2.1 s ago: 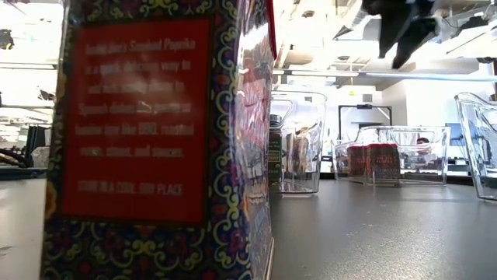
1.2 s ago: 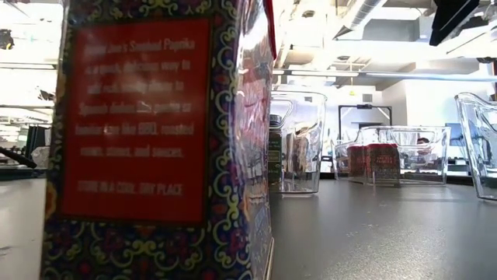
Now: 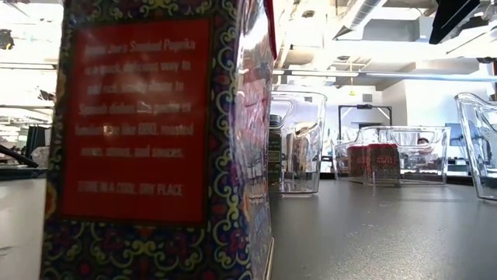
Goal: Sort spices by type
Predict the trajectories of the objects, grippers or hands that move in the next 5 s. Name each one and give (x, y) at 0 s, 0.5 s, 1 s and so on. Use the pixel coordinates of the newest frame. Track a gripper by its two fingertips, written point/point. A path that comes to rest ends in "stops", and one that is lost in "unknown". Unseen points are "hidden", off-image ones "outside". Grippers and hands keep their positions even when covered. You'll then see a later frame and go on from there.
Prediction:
robot's left gripper: outside outside (8, 11)/outside (193, 30)/(197, 14) (210, 88)/(206, 78) (213, 119)/(209, 113) (223, 127)/(221, 122) (230, 130)/(228, 123) (221, 129)/(221, 123) (225, 95)/(230, 84) (226, 3)/outside
robot's right gripper: (438, 29)/(434, 45) (439, 29)/(434, 45) (435, 29)/(430, 45) (410, 37)/(418, 51) (394, 49)/(411, 59) (392, 52)/(409, 61) (393, 52)/(409, 61) (393, 52)/(409, 61) (394, 53)/(408, 61) (395, 52)/(408, 61) (406, 51)/(410, 61)

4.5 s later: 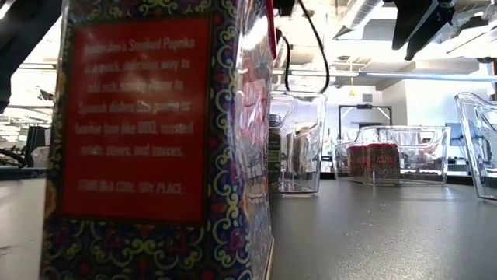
smoked paprika tin with red lid: (160, 140) (160, 140) (160, 140) (160, 140) (160, 140) (163, 139) (168, 136) (173, 134) (167, 150) (158, 171) (152, 184)
robot's left gripper: (225, 95)/(230, 84) (226, 3)/outside (191, 19)/outside (163, 16)/outside (174, 25)/outside (127, 30)/outside (91, 23)/outside (78, 26)/outside (77, 29)/outside (63, 24)/outside (80, 27)/outside
robot's right gripper: (395, 52)/(408, 61) (406, 51)/(410, 61) (438, 54)/(427, 69) (434, 24)/(416, 51) outside/(361, 20) outside outside (310, 47)/(151, 35) (282, 31)/(132, 25) (283, 74)/(211, 86) (362, 61)/(317, 73)

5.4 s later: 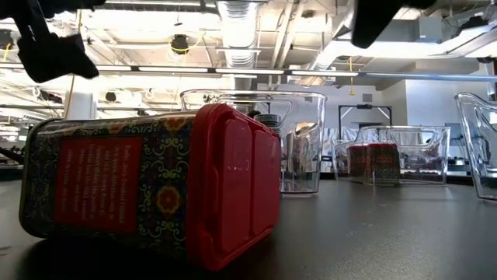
smoked paprika tin with red lid: (152, 184) (152, 184) (152, 184) (152, 184) (155, 184) (169, 156) (191, 17) hidden hidden hidden hidden
robot's left gripper: (107, 58)/outside (113, 88)/(108, 26) (125, 62)/outside (211, 3)/outside (222, 108)/(100, 66) (188, 175)/(92, 180) (202, 66)/(127, 12) outside outside outside outside
robot's right gripper: (412, 22)/(361, 57) (442, 9)/(386, 42) outside outside/(447, 16) outside/(449, 15) outside/(450, 14) outside outside outside outside outside

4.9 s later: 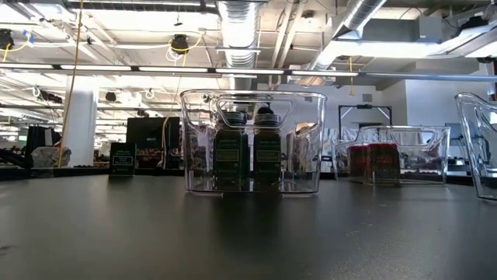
smoked paprika tin with red lid: hidden hidden hidden hidden hidden hidden (262, 52) (347, 80) (395, 109) (398, 126) (399, 142)
robot's left gripper: outside outside outside outside outside (207, 6)/outside (173, 49)/(160, 2) (171, 64)/(168, 30) (170, 68)/(171, 39) stops
robot's right gripper: outside outside outside outside outside outside (272, 47)/(273, 54) (351, 74)/(350, 80) (403, 101)/(397, 104) (401, 131)/(393, 133) (409, 150)/(398, 150)

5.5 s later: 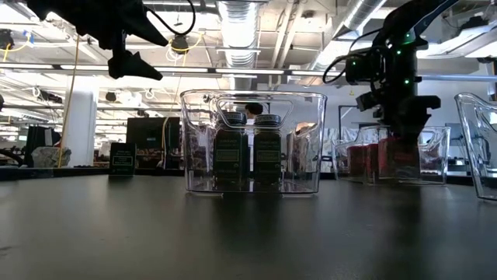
dark spice jar: (250, 160) (250, 160) (250, 160) (250, 160) (250, 160) (250, 160) (250, 160) (249, 150) (248, 135) hidden hidden
robot's left gripper: (169, 70)/(172, 39) (168, 71)/(172, 40) (168, 71)/(172, 40) (165, 74)/(170, 45) (163, 78)/(165, 52) (159, 83)/(160, 59) (157, 85)/(158, 62) (157, 85)/(158, 62) (168, 76)/(169, 57) (169, 74)/(169, 55) (167, 69)/(165, 42)
robot's right gripper: (405, 151)/(395, 150) (401, 151)/(391, 150) (398, 132)/(387, 133) (318, 75)/(331, 83) (249, 77)/(254, 82) (239, 126)/(239, 128) (238, 148)/(237, 147) (237, 154)/(236, 154) (251, 95)/(253, 98) outside outside

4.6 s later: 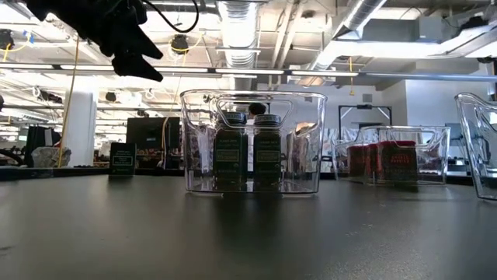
robot's left gripper: (169, 72)/(168, 52) (167, 69)/(165, 42) (166, 70)/(164, 43) (165, 71)/(163, 45) (164, 72)/(162, 46) (160, 78)/(157, 52) (160, 78)/(157, 52) (160, 78)/(157, 52) (160, 78)/(157, 52) (159, 78)/(160, 50) (150, 92)/(167, 74)
robot's right gripper: outside outside outside outside outside outside outside outside outside/(495, 139) outside/(495, 74) (429, 6)/(416, 32)

